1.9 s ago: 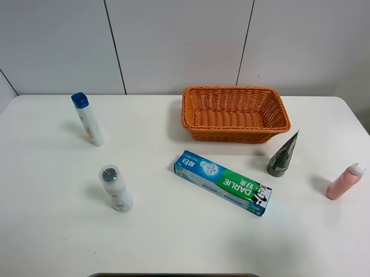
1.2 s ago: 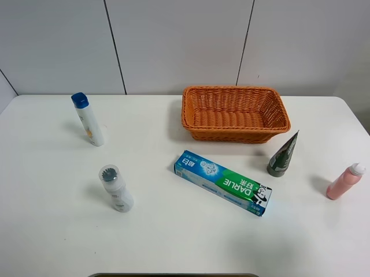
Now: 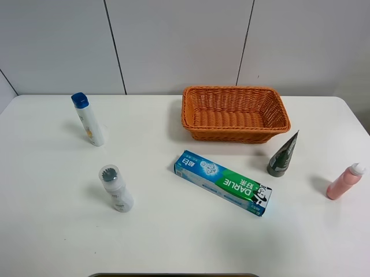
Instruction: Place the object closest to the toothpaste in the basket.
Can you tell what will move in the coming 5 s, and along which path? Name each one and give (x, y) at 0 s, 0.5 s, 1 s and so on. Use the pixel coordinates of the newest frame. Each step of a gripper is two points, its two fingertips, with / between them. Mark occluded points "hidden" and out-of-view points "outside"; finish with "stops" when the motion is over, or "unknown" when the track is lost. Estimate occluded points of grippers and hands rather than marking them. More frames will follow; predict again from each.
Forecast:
black robot gripper: outside outside (330, 93)/(369, 121) (306, 107)/(356, 134) (289, 119)/(332, 148) (280, 131)/(320, 158) (272, 143)/(311, 167) (271, 148)/(306, 170) (273, 153)/(301, 169) (281, 159)/(293, 166) (282, 160)/(292, 166)

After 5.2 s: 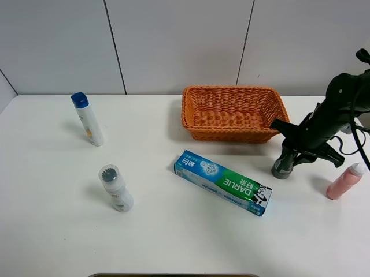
black cleanser tube: (287, 159) (292, 150) (303, 132) (314, 114) (303, 83) (274, 67) (254, 83) (246, 104) (243, 112) (243, 113) (247, 114)
black robot gripper: (282, 160)/(292, 166) (287, 150)/(296, 157) (295, 131)/(304, 140) (303, 112)/(312, 124) (292, 79)/(300, 93) (263, 64)/(271, 76) (244, 81)/(253, 91) (237, 103)/(245, 111) (234, 111)/(243, 118) (234, 111)/(242, 119) (229, 111)/(251, 117)

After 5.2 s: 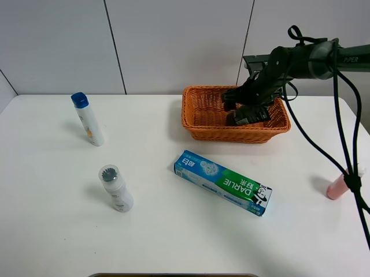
black cleanser tube: (249, 115) (252, 117) (255, 117) stops
black robot gripper: (226, 110)/(255, 115) (224, 111)/(260, 117) (226, 97)/(265, 96) outside outside outside outside outside outside outside outside

